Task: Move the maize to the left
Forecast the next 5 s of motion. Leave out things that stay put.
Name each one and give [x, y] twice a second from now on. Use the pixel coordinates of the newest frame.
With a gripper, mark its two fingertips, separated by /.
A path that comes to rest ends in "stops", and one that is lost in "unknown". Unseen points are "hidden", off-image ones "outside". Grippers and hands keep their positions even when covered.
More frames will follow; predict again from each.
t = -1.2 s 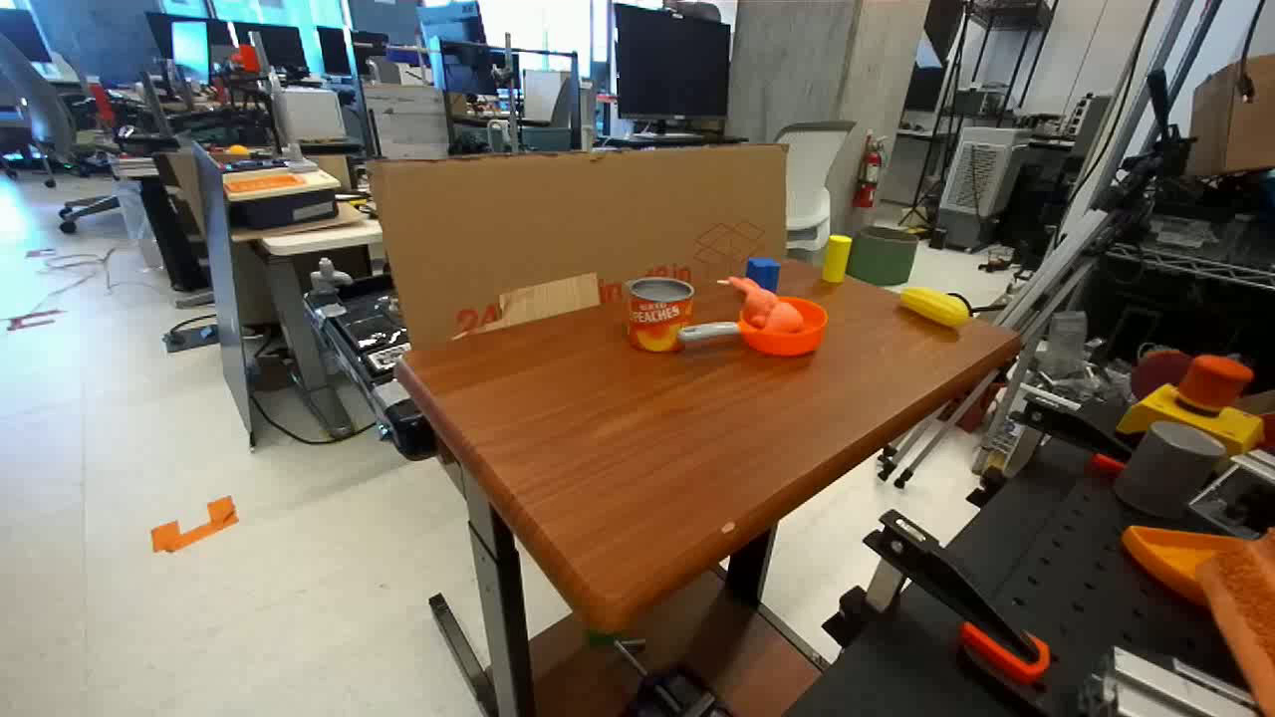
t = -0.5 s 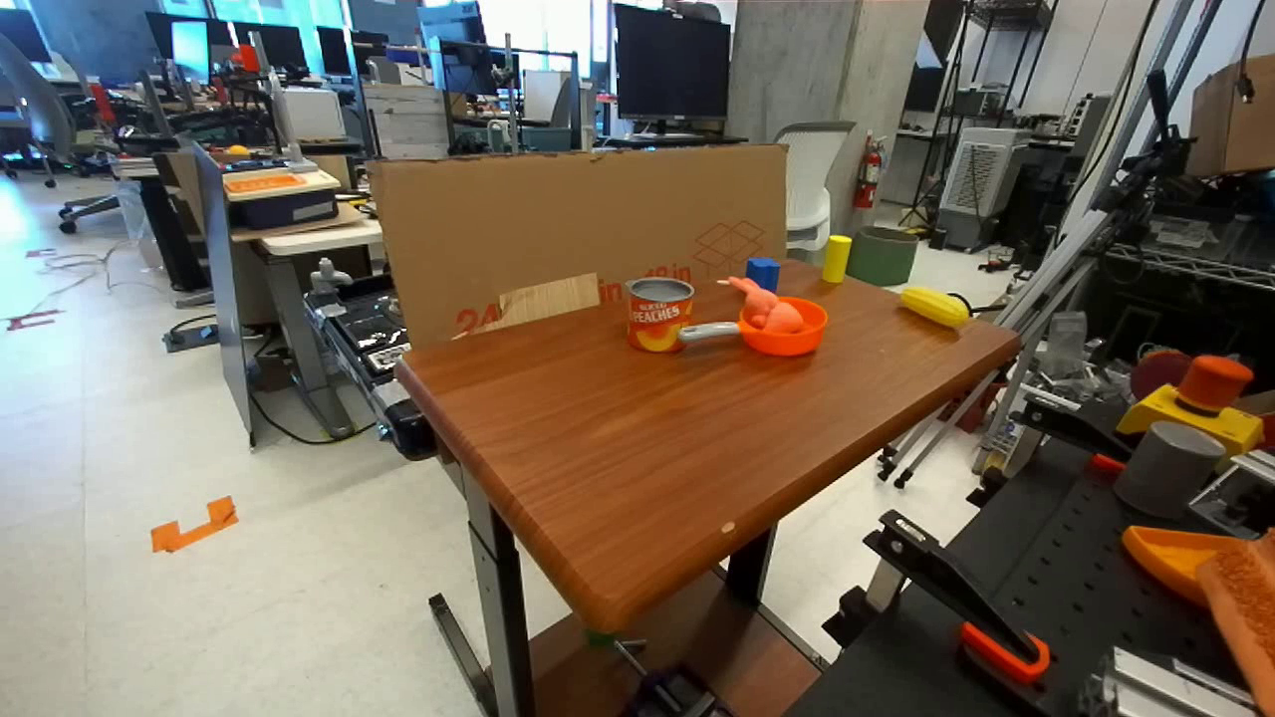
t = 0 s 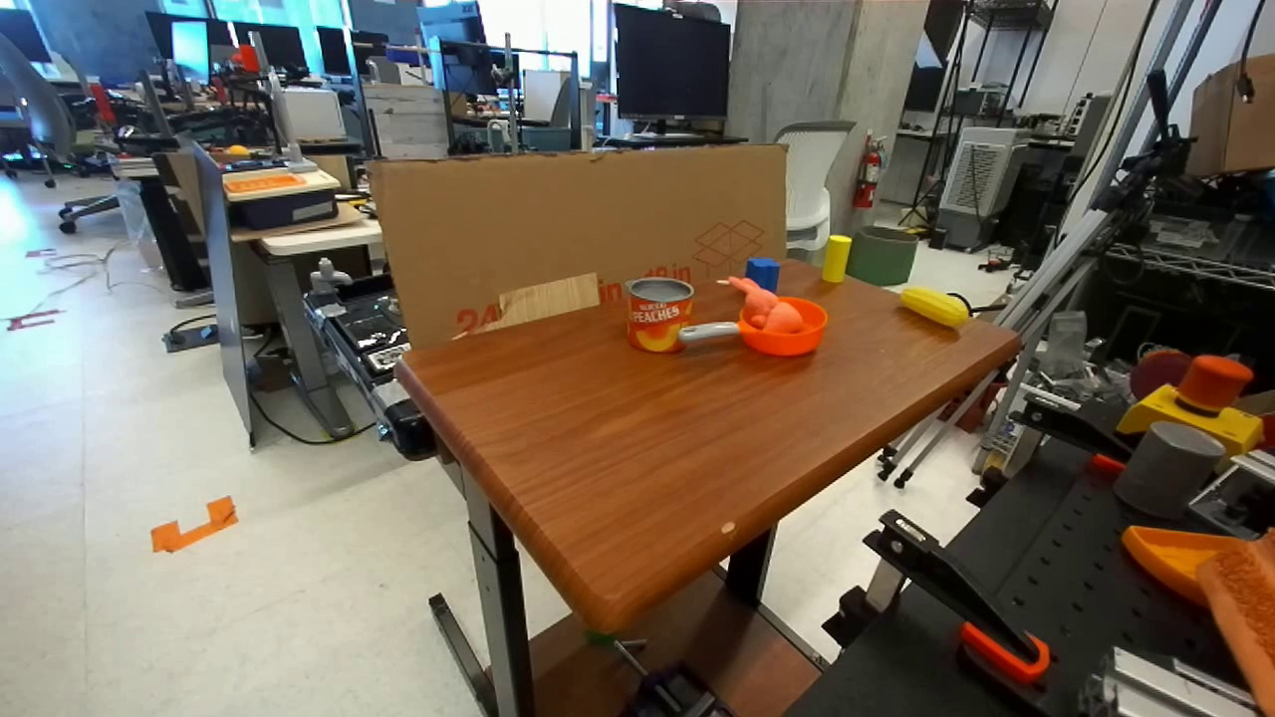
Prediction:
yellow toy corn cob: [934, 307] [934, 307] [934, 307] [934, 307] [932, 305] [927, 300] [922, 295] [887, 329] [848, 372] [826, 394] [825, 394]
gripper: outside [1100, 62]/[1067, 70] [1012, 177]/[971, 184] [974, 243]/[933, 254] [957, 284]/[916, 298] [944, 304]/[925, 310] [926, 295]/[911, 300] [896, 315]/[883, 323] [847, 379]/[833, 392] [827, 388]/[811, 405] [897, 363]/[862, 405]

